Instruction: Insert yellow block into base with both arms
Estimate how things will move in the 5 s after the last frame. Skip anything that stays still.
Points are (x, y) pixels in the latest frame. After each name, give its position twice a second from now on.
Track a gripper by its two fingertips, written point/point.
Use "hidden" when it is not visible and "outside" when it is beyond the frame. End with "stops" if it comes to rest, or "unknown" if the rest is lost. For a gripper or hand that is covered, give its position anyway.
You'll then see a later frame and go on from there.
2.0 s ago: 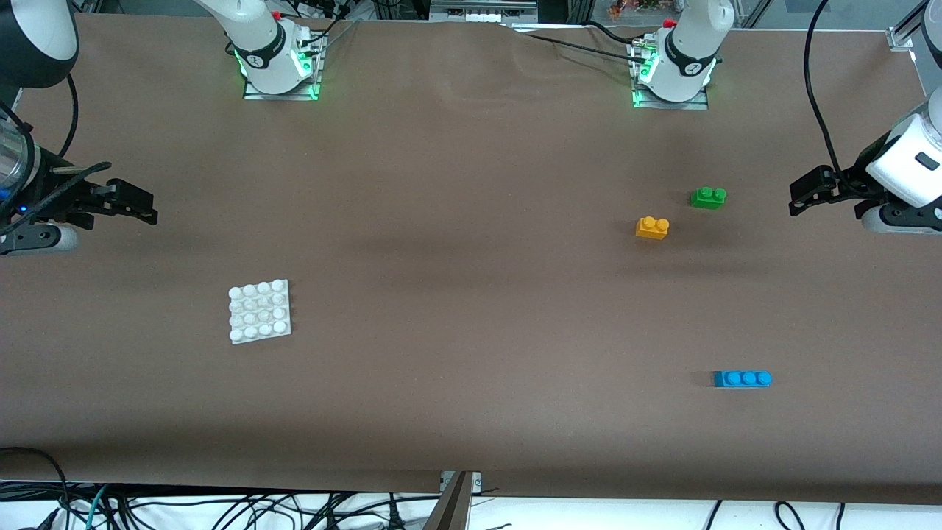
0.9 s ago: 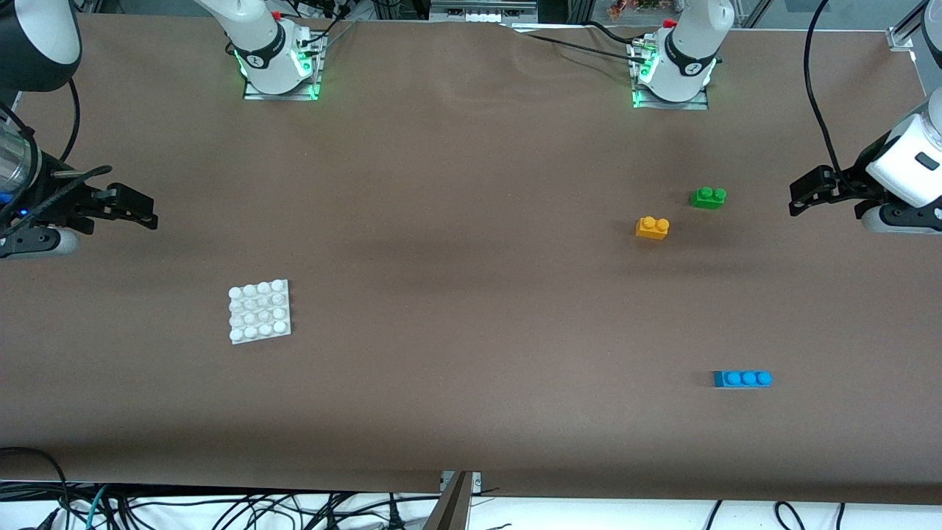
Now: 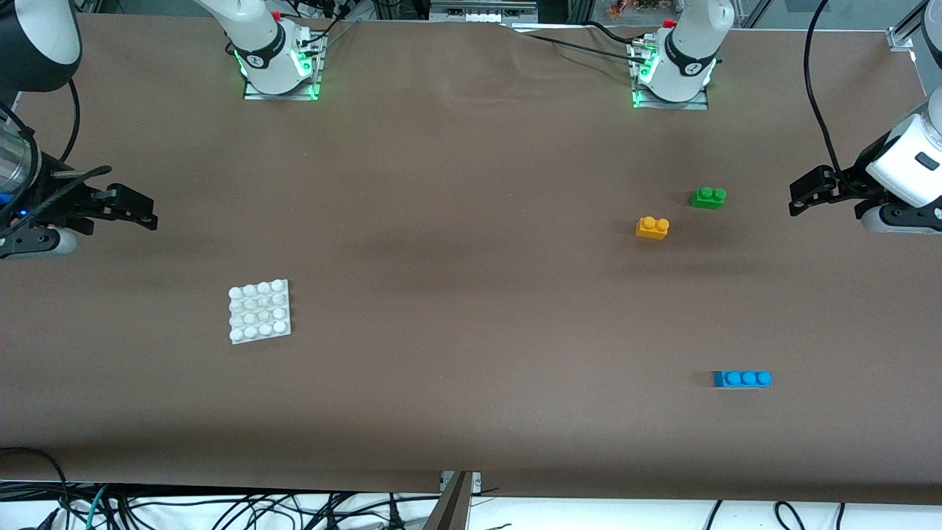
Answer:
robot's right gripper: (94, 228)/(152, 224) (94, 228)/(152, 224) (94, 228)/(152, 224) (94, 228)/(152, 224) (94, 231)/(152, 227) (91, 242)/(149, 239) (112, 251)/(166, 247) (141, 270)/(192, 266) (175, 304)/(220, 295) (200, 298)/(240, 291) (204, 305)/(243, 300)

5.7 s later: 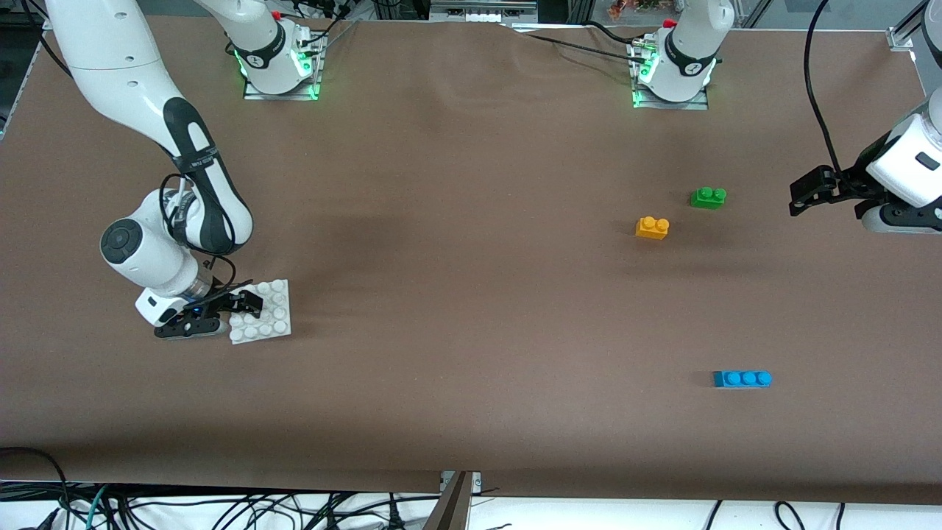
white studded base plate: (261, 311) (257, 312) (267, 314) (317, 316) (366, 319) (426, 303) (469, 282) (479, 277) (493, 273) (501, 271) (502, 271)
robot's right gripper: (219, 319)/(256, 315) (220, 321)/(255, 316) (227, 322)/(253, 319) (253, 323)/(278, 320) (323, 325)/(348, 325) (403, 308)/(428, 307) (446, 284)/(471, 281) (451, 281)/(475, 280) (465, 272)/(489, 271) (475, 266)/(499, 263) (475, 270)/(500, 264)

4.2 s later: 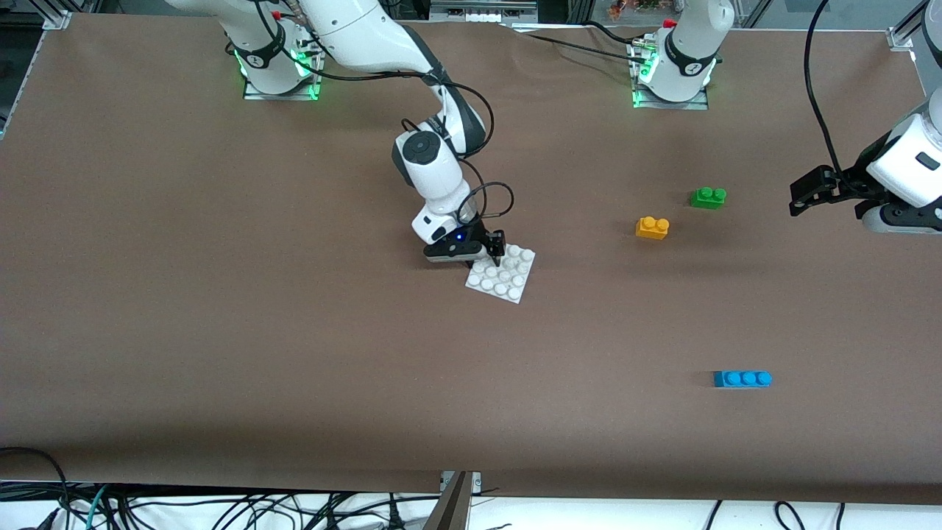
robot's left gripper: (794, 210)/(854, 211) (794, 210)/(854, 211) (794, 210)/(854, 211) (794, 210)/(855, 211) (794, 210)/(855, 211) (791, 206)/(851, 208) (763, 196)/(820, 201) (712, 215)/(763, 221) (665, 227)/(709, 234) (647, 224)/(687, 231) (639, 225)/(676, 233)
robot's right gripper: (473, 265)/(498, 264) (475, 268)/(500, 264) (472, 272)/(498, 266) (395, 278)/(441, 280) (226, 255)/(283, 253) (153, 219)/(209, 217) (131, 171)/(189, 168) (131, 169)/(189, 166) (125, 177)/(184, 174) (111, 177)/(172, 176) (112, 178)/(172, 177)

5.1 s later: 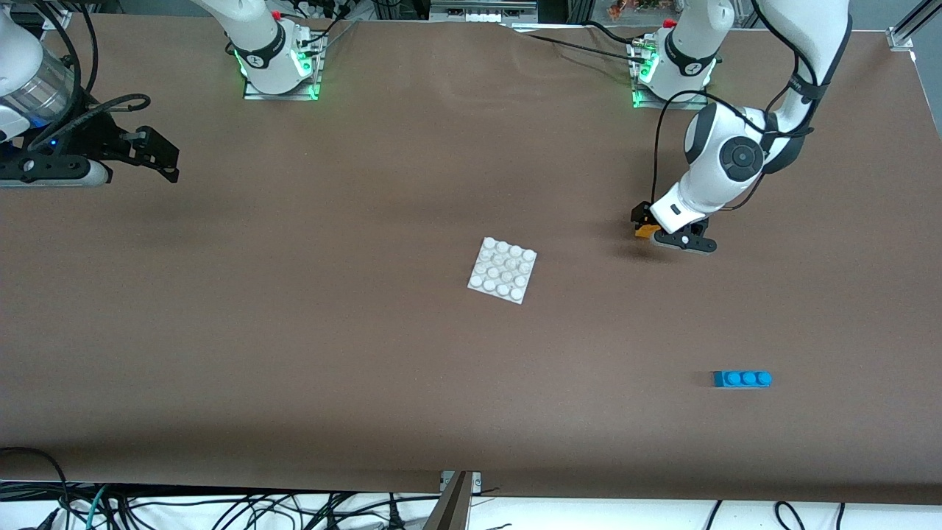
yellow block: (652, 228) (652, 228) (652, 228) hidden hidden hidden hidden (516, 253) (510, 257) stops
robot's left gripper: (638, 226)/(675, 233) (633, 226)/(669, 234) (638, 228)/(663, 235) (639, 230)/(665, 237) (635, 234)/(663, 241) (602, 239)/(632, 247) (531, 244)/(561, 251) (499, 243)/(527, 250) (495, 253)/(521, 261) stops
robot's right gripper: (112, 178)/(172, 178) (113, 180)/(173, 180) (110, 180)/(170, 180) (109, 180)/(169, 180) (106, 180)/(165, 181) (103, 180)/(163, 181) (98, 181)/(157, 183) stops

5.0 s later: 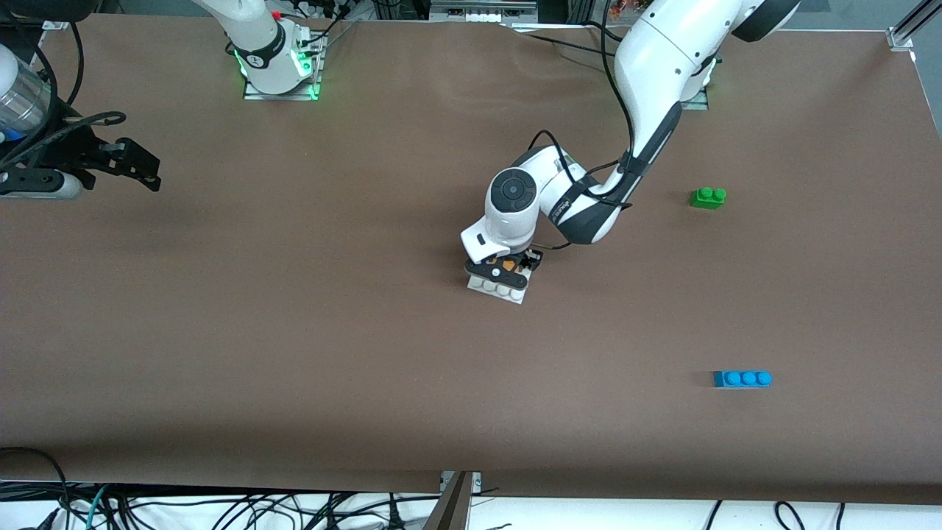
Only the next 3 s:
robot's left gripper: (493, 258)/(519, 266) (491, 257)/(517, 266) (487, 257)/(519, 268) (493, 254)/(532, 265) (570, 237)/(621, 239) (679, 215)/(737, 219) (773, 193)/(835, 196)

